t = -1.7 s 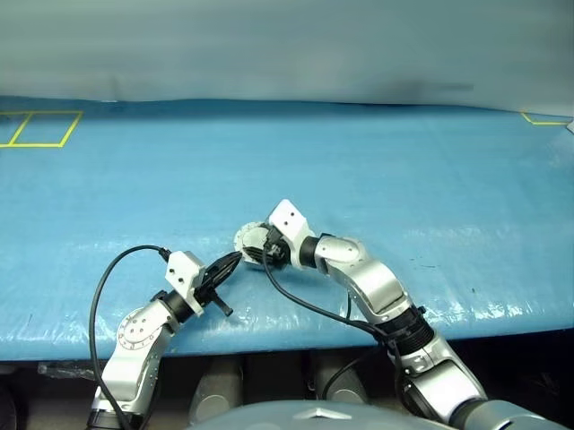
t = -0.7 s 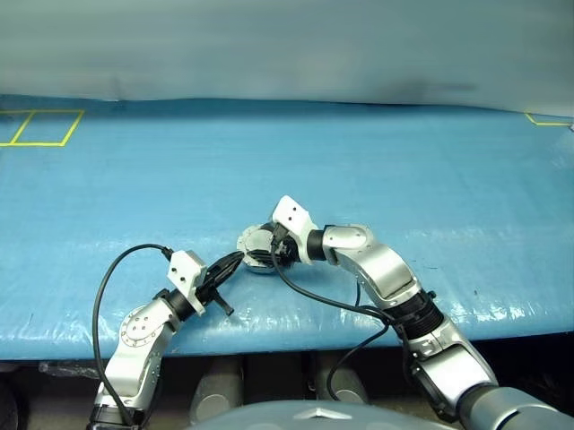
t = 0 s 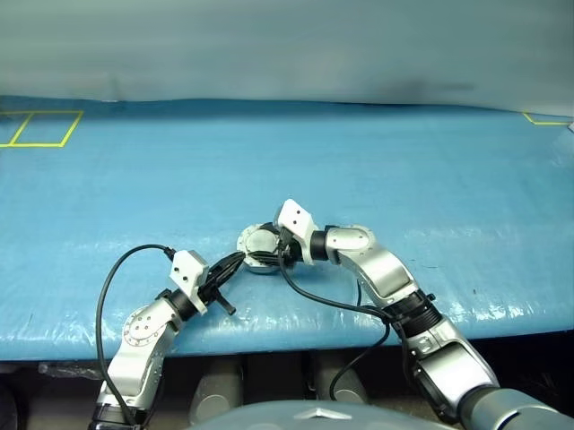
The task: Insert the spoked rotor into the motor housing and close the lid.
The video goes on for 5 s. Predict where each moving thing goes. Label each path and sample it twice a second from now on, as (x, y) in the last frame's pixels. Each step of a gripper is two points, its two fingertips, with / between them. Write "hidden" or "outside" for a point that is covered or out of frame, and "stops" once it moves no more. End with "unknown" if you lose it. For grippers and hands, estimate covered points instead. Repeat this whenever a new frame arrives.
left gripper: (243, 252)/(246, 254) (244, 252)/(246, 254) (243, 251)/(246, 254) (236, 215)/(239, 218) (244, 228)/(247, 230) (248, 233)/(251, 234) (251, 235)/(254, 235) stops
right gripper: (248, 254)/(261, 226) (249, 255)/(261, 226) (250, 256)/(261, 227) (250, 255)/(261, 227) (249, 254)/(261, 227) (251, 255)/(262, 227) (267, 261)/(283, 230) (286, 256)/(309, 243) (285, 251)/(305, 255) (279, 245)/(293, 256) (274, 238)/(282, 258)

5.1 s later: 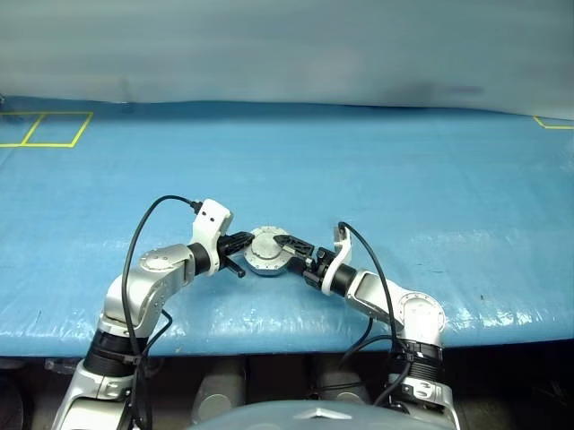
round silver lid: (268, 245) (267, 246) (267, 247) (275, 240) (290, 216) (284, 196) (255, 200) (247, 213) (247, 213) (236, 213) (222, 197)
silver motor housing: (268, 252) (267, 252) (267, 253) (275, 247) (290, 222) (285, 201) (256, 206) (247, 219) (247, 219) (236, 218) (222, 202)
left gripper: (251, 236)/(255, 236) (250, 237)/(254, 236) (249, 238)/(253, 236) (249, 228)/(253, 226) (249, 215)/(251, 211) (248, 220)/(248, 212) (246, 228)/(243, 211) (247, 231)/(247, 207) (248, 227)/(248, 207) (238, 225)/(239, 206) (225, 208)/(226, 190)
right gripper: (273, 237)/(282, 258) (270, 247)/(277, 264) (267, 258)/(272, 271) (274, 255)/(278, 267) (287, 231)/(291, 243) (282, 213)/(286, 224) (255, 220)/(259, 231) (247, 233)/(253, 243) (248, 234)/(254, 245) (258, 245)/(279, 246) (273, 256)/(302, 245)

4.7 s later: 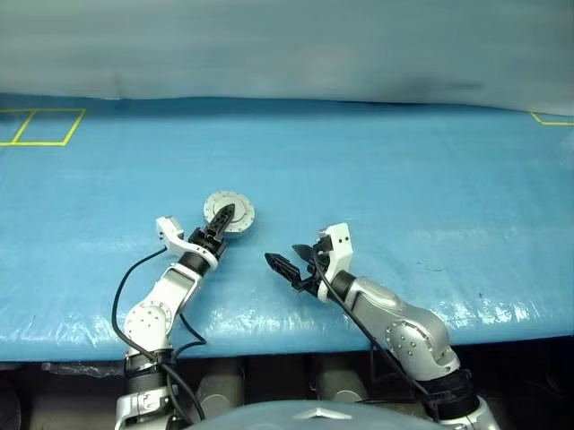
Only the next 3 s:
round silver lid: (229, 211) (217, 188) (205, 166) (198, 169) stops
silver motor housing: (230, 216) (217, 193) (205, 171) (198, 175) (193, 179) (196, 177) (197, 176)
left gripper: (231, 223)/(233, 203) (221, 198)/(222, 181) (210, 174)/(210, 159) (196, 199)/(208, 185) (183, 229)/(209, 219) (181, 231)/(218, 239) (186, 230)/(224, 243)
right gripper: (265, 254)/(292, 245) (278, 257)/(308, 245) (292, 261)/(323, 244) (288, 262)/(318, 245) (284, 262)/(314, 245) (292, 250)/(325, 235) (303, 249)/(337, 237)

